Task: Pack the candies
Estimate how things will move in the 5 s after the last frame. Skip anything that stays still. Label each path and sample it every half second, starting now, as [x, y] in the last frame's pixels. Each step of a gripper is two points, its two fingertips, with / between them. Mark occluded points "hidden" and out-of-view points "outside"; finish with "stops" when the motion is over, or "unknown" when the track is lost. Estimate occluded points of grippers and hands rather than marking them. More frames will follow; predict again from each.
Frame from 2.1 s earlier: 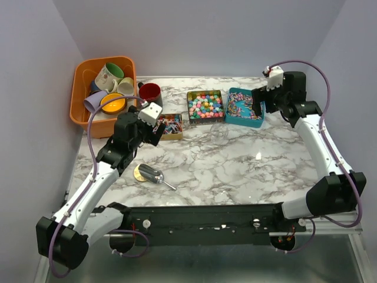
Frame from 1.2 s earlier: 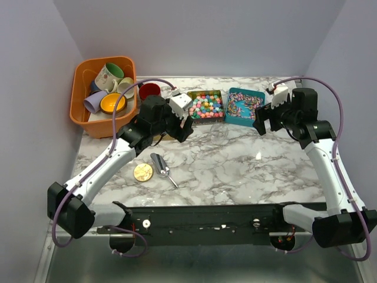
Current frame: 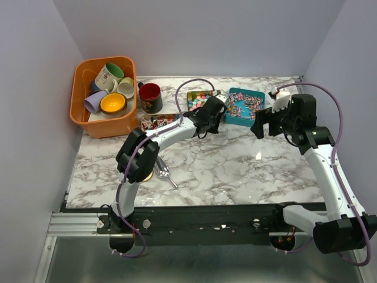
metal scoop: [163, 170] [160, 172] [157, 174] [162, 170] [158, 173] [159, 173] [160, 169] [157, 171] [157, 172] [160, 163] [170, 147]
clear glass jar: [219, 134] [219, 134] [219, 134] [220, 135] [212, 149] [204, 163] stops
robot's left gripper: [214, 127]/[216, 128] [219, 129]/[219, 129] [218, 132]/[220, 134] [218, 137]/[218, 137] [213, 153]/[213, 153] [208, 166]/[208, 166] [186, 134]/[191, 148] [160, 152]/[160, 167] [156, 155]/[156, 164] [150, 167]/[150, 167] [163, 145]/[163, 145]
robot's right gripper: [252, 128]/[271, 121] [252, 130]/[270, 123] [251, 130]/[270, 123] [251, 131]/[269, 124] [250, 131]/[269, 124] [249, 134]/[267, 127] [249, 134]/[266, 127] [247, 133]/[264, 126] [248, 135]/[265, 127] [248, 136]/[265, 128] [234, 130]/[243, 113]

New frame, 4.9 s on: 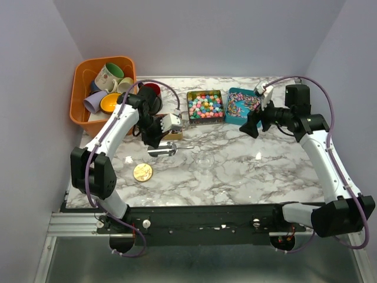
metal scoop: [167, 149] [182, 139] [191, 141] [193, 141] [193, 141] [194, 141] [199, 140] [210, 138] [228, 135] [230, 136] [231, 137]
robot's left gripper: [158, 148]/[158, 148] [174, 140]/[174, 140] [182, 143]/[182, 143] [184, 142]/[184, 142] [184, 142]/[184, 142] [184, 142]/[184, 142] [183, 141]/[184, 141] [170, 133]/[175, 143] [169, 126]/[173, 135] stops
robot's right gripper: [239, 128]/[251, 114] [216, 132]/[217, 113] [210, 130]/[208, 118] [210, 140]/[208, 130] [210, 140]/[208, 130] [207, 141]/[204, 133] [206, 138]/[206, 138] [225, 136]/[225, 135] [241, 138]/[241, 137] [243, 138]/[243, 138] [243, 140]/[244, 140]

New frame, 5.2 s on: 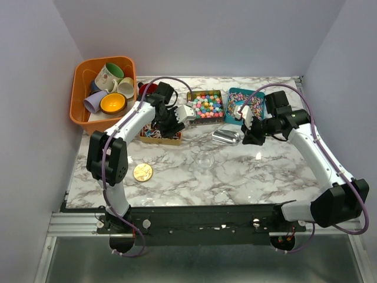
metal scoop: [231, 138] [231, 139] [233, 140] [246, 140] [256, 146] [242, 132] [221, 112] [218, 124] [226, 128] [227, 131] [225, 133]
gold tin of lollipops: [161, 131] [163, 134] [171, 139] [185, 137] [194, 138] [196, 138] [196, 138] [198, 138] [208, 138] [211, 138] [212, 138]
robot's left gripper: [169, 128]/[172, 138] [171, 140]/[172, 144] [188, 149]/[188, 149] [202, 147]/[202, 147] [215, 143]/[216, 149] [178, 121]/[187, 129] [167, 142]/[167, 142] [174, 143]/[174, 143] [187, 143]/[187, 143] [190, 143]/[190, 143] [193, 150]/[193, 150]
robot's right gripper: [243, 141]/[244, 140] [243, 141]/[243, 141] [246, 143]/[246, 142] [259, 145]/[259, 144] [272, 152]/[272, 152] [266, 124]/[266, 124] [235, 108]/[235, 107] [231, 119]/[231, 119] [239, 123]/[239, 122] [238, 124]/[238, 124] [235, 128]/[235, 128]

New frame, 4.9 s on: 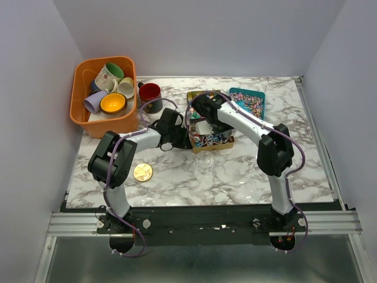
metal scoop: [224, 133] [227, 132] [225, 132] [222, 132] [217, 133] [216, 134] [216, 136] [216, 134] [216, 129] [221, 132] [221, 151]
robot's left gripper: [192, 147]/[192, 147] [193, 151]/[193, 151] [193, 151]/[193, 151] [194, 150]/[194, 150] [195, 149]/[195, 149] [192, 148]/[192, 148] [183, 147]/[184, 147] [179, 142]/[182, 143] [176, 139]/[180, 140] [167, 132]/[172, 134] [162, 128]/[167, 130]
robot's right gripper: [235, 127]/[235, 127] [238, 130]/[238, 130] [237, 130]/[237, 130] [232, 131]/[232, 131] [223, 134]/[223, 134] [222, 138]/[221, 137] [221, 140]/[221, 140] [224, 142]/[224, 141] [224, 136]/[224, 136] [238, 132]/[238, 131] [240, 148]/[240, 148]

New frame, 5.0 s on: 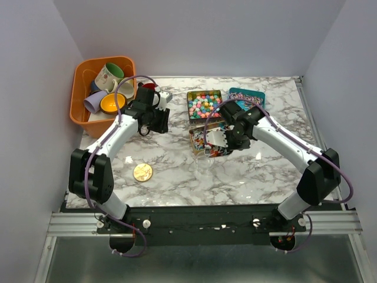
metal scoop: [221, 150] [217, 153] [210, 156] [208, 153] [208, 137] [200, 126] [228, 108] [234, 109] [232, 108] [225, 103] [210, 105]
gold tin of lollipops: [211, 137] [211, 137] [211, 137] [211, 137] [211, 137] [211, 137] [211, 137] [211, 137] [213, 143] stops
square tin of colourful star candies: [206, 107] [206, 107] [206, 107] [206, 107] [206, 107] [206, 107] [206, 107] [204, 107] [196, 119] stops
robot's left gripper: [162, 128]/[167, 130] [160, 129]/[167, 131] [160, 128]/[167, 130] [160, 127]/[168, 130] [171, 126]/[176, 128] [186, 124]/[186, 124] [191, 108]/[196, 109] [191, 116]/[194, 117] [189, 131]/[190, 131] [172, 114]/[180, 116] [165, 145]/[165, 145]
robot's right gripper: [240, 148]/[240, 147] [239, 146]/[238, 146] [239, 144]/[239, 144] [237, 142]/[237, 142] [232, 136]/[232, 135] [214, 129]/[214, 129] [247, 117]/[247, 117] [252, 120]/[252, 120] [249, 118]/[249, 118] [245, 104]/[245, 104] [227, 88]/[227, 88]

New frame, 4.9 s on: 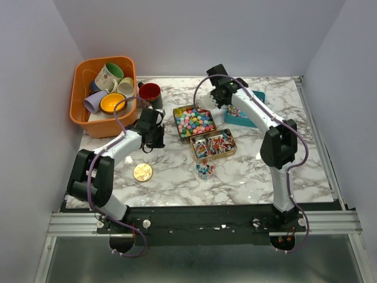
metal scoop: [212, 104] [197, 110] [197, 118] hidden hidden hidden [193, 128] [196, 128] [199, 127] [201, 123] [210, 126]
robot's left gripper: [164, 146]/[164, 146] [175, 143]/[175, 143] [183, 143]/[183, 143] [186, 145]/[186, 145] [187, 144]/[187, 144] [188, 145]/[188, 145] [188, 145]/[188, 145] [183, 145]/[183, 145] [179, 140]/[180, 140] [169, 131]/[171, 131] [155, 135]/[160, 135]
robot's right gripper: [230, 90]/[229, 90] [216, 83]/[216, 83] [218, 92]/[217, 92] [218, 103]/[218, 103] [213, 108]/[213, 107] [213, 118]/[212, 118] [210, 123]/[209, 122] [209, 128]/[209, 127] [211, 129]/[211, 129] [214, 125]/[214, 125] [227, 127]/[227, 127]

